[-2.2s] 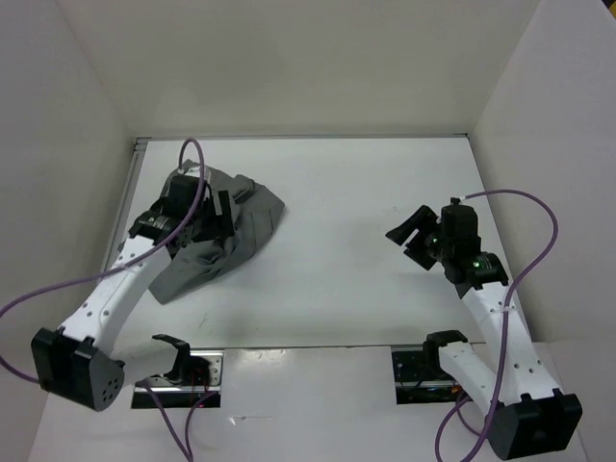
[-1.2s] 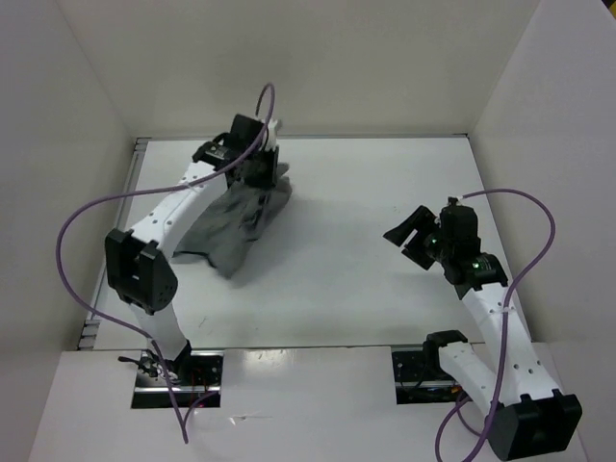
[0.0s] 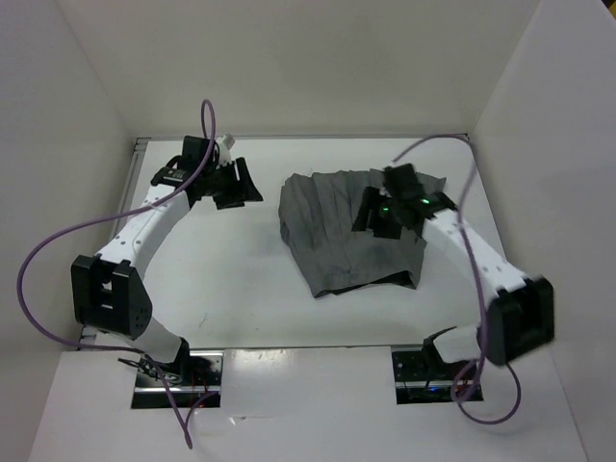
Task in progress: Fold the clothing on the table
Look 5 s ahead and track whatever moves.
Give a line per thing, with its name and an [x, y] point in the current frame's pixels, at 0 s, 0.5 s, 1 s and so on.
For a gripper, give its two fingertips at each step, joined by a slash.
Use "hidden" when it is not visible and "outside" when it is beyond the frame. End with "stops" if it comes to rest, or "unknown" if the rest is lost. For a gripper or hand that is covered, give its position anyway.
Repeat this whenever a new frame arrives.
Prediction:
grey pleated skirt: [357, 226] [357, 226] [355, 224] [345, 217] [326, 195] [318, 174] [336, 223] [343, 239] [343, 239] [340, 238] [334, 236]
robot's left gripper: [245, 203]/[262, 198] [241, 219]/[258, 214] [239, 219]/[255, 213] [238, 220]/[253, 214] [225, 217]/[240, 210] [226, 223]/[241, 216] [237, 231]/[250, 224] [262, 260]/[273, 256] [280, 261]/[283, 260] [270, 245]/[270, 245] [265, 246]/[265, 246]
robot's right gripper: [354, 229]/[373, 234] [347, 260]/[365, 258] [354, 269]/[354, 269] [330, 200]/[330, 200] [304, 137]/[304, 137] [361, 223]/[361, 223] [382, 241]/[400, 250] [382, 255]/[400, 264] [381, 264]/[398, 275] [382, 281]/[399, 293] [361, 298]/[379, 307]

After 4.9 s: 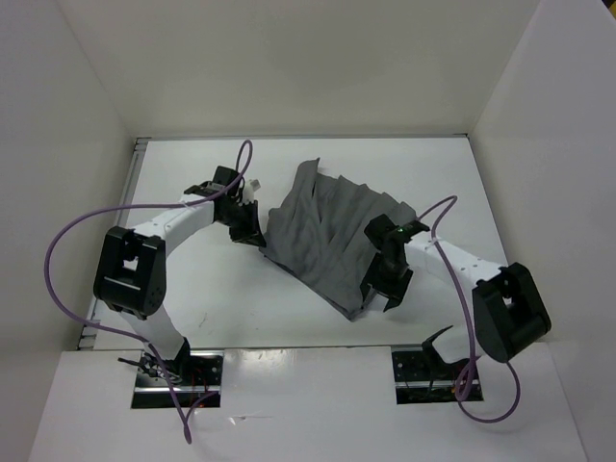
grey pleated skirt: [334, 236] [332, 237] [333, 231] [339, 171] [341, 229] [323, 233] [338, 119] [312, 191] stops
robot's left gripper: [265, 245]/[265, 245] [263, 252]/[263, 252] [263, 249]/[263, 249] [270, 146]/[270, 146] [249, 190]/[249, 190] [263, 172]/[263, 172] [253, 121]/[253, 121] [244, 269]/[253, 262] [242, 216]/[252, 211] [244, 235]/[254, 230] [255, 239]/[263, 233]
robot's right gripper: [366, 300]/[383, 309] [348, 307]/[365, 316] [361, 290]/[361, 290] [404, 164]/[404, 164] [413, 211]/[413, 211] [376, 180]/[377, 181] [395, 141]/[396, 142] [377, 255]/[389, 264] [374, 219]/[386, 226] [373, 226]/[385, 231] [369, 235]/[380, 239]

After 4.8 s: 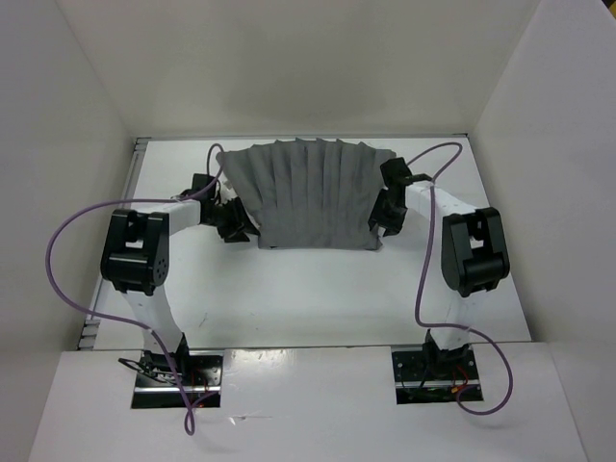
grey pleated skirt: [312, 192] [314, 191] [316, 185] [312, 204] [304, 231] [298, 221] [295, 211] [299, 231] [301, 234] [301, 229] [300, 227]
robot's left gripper: [250, 239]/[259, 234] [263, 240]/[270, 236] [277, 238]/[277, 238] [267, 243]/[267, 243] [246, 248]/[246, 248] [243, 238]/[243, 238] [244, 233]/[244, 233] [242, 242]/[242, 242] [248, 227]/[249, 227] [228, 195]/[237, 180] [221, 221]/[234, 209]
robot's right gripper: [372, 230]/[383, 234] [368, 236]/[379, 241] [372, 238]/[372, 238] [374, 242]/[374, 242] [372, 261]/[372, 261] [365, 228]/[365, 228] [362, 215]/[362, 215] [372, 241]/[372, 241] [358, 219]/[359, 220] [374, 164]/[384, 172] [365, 214]/[378, 219]

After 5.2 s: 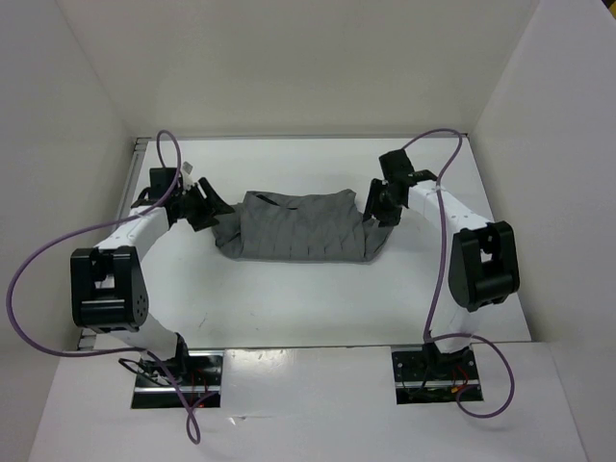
grey pleated skirt: [300, 227] [300, 227] [300, 227] [300, 227] [310, 223] [340, 210] stops
robot's left gripper: [219, 220]/[232, 210] [238, 190]/[248, 190] [252, 201]/[253, 201] [253, 203]/[253, 203] [253, 204]/[253, 204] [232, 198]/[232, 198] [251, 187]/[256, 185] [290, 178]/[296, 180] [294, 176]/[300, 178] [305, 184]/[305, 184] [305, 186]/[305, 186]
robot's right gripper: [365, 220]/[378, 224] [365, 214]/[379, 217] [366, 215]/[380, 218] [350, 196]/[364, 198] [349, 201]/[349, 201] [393, 184]/[393, 184] [379, 185]/[391, 190] [397, 182]/[412, 187] [400, 182]/[416, 187] [398, 185]/[414, 189] [390, 195]/[405, 198]

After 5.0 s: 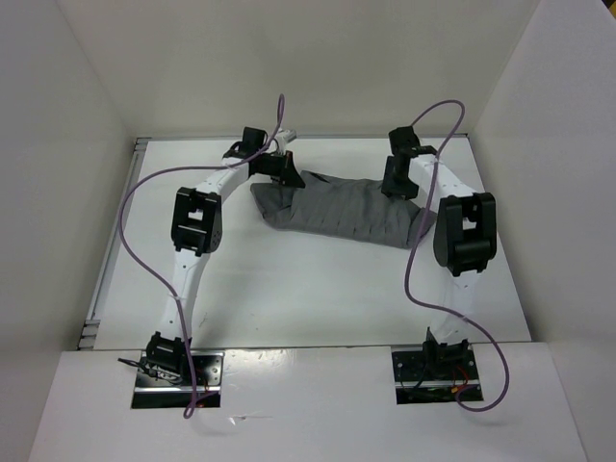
grey pleated skirt: [343, 208] [344, 197] [331, 164] [308, 236] [309, 246] [307, 244] [307, 244] [307, 244] [310, 206] [316, 149] [320, 162]
robot's left gripper: [305, 186]/[305, 186] [297, 178]/[297, 178] [264, 125]/[264, 125] [261, 203]/[261, 203] [263, 212]/[263, 212] [264, 211]/[264, 211] [264, 211]/[264, 211] [264, 211]/[264, 211] [264, 211]/[264, 211] [265, 162]/[265, 162] [259, 90]/[259, 90]
robot's right gripper: [390, 195]/[406, 198] [399, 179]/[399, 179] [392, 138]/[392, 138] [378, 224]/[378, 224] [370, 215]/[382, 223] [364, 197]/[381, 200] [360, 209]/[376, 211] [362, 206]/[378, 208] [364, 219]/[366, 219] [374, 148]/[374, 148] [390, 103]/[390, 103]

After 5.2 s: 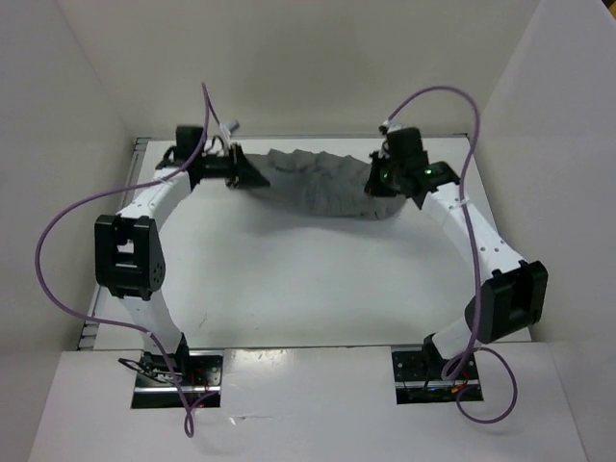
grey pleated skirt: [322, 185] [325, 245] [328, 238] [324, 240] [321, 251] [319, 262] [319, 264] [318, 263] [302, 254] [291, 246] [288, 244]
robot's left gripper: [269, 182]/[269, 182] [265, 242]/[265, 242] [269, 207]/[269, 207] [257, 222]/[257, 222] [266, 221]/[266, 221] [271, 219]/[271, 219] [259, 189]/[267, 185] [293, 225]/[293, 225] [281, 238]/[281, 238] [257, 228]/[257, 228] [256, 227]/[256, 227]
robot's right gripper: [367, 188]/[367, 188] [371, 239]/[371, 239] [387, 222]/[387, 222] [386, 245]/[386, 245] [386, 248]/[386, 248] [384, 244]/[384, 244] [391, 212]/[410, 220] [377, 269]/[404, 286] [372, 278]/[397, 297] [362, 270]/[388, 287] [347, 256]/[371, 271]

